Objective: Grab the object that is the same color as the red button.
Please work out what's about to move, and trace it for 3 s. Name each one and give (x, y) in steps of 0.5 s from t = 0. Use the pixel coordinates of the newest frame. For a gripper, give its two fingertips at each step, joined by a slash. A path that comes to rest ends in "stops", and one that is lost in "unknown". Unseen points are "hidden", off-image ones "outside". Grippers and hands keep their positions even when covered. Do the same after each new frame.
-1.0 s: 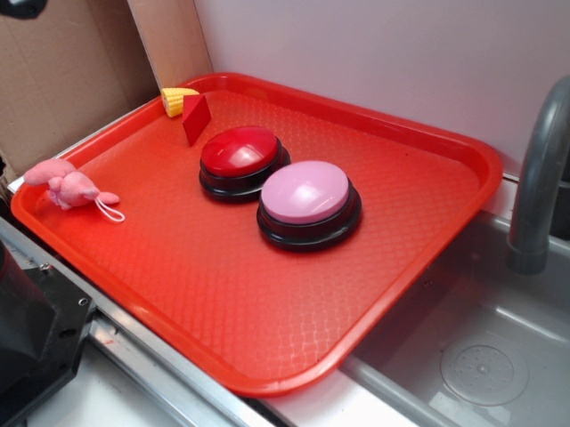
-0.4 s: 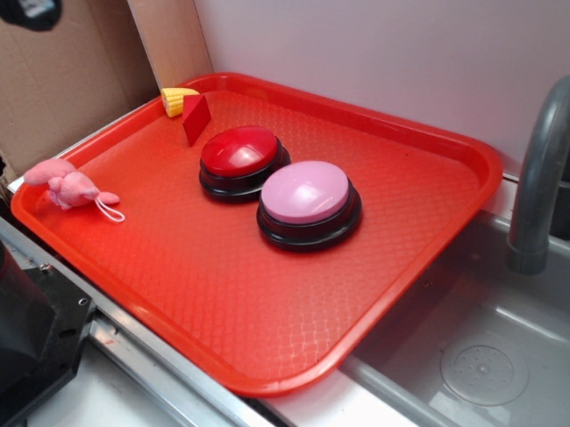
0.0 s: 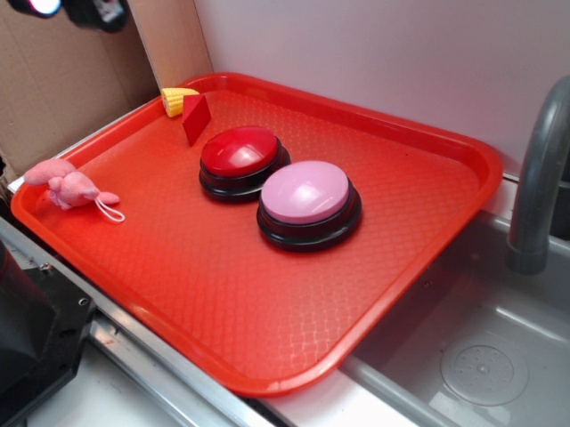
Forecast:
red triangular block: (196, 117) (196, 117) (196, 117) (196, 117) (192, 119) (181, 116) (173, 101)
robot's right gripper: (56, 16)/(110, 26) (115, 46)/(175, 45) (153, 90)/(209, 88) (165, 117)/(217, 111) (174, 127)/(217, 123) (181, 128)/(206, 127) (173, 77)/(198, 79)

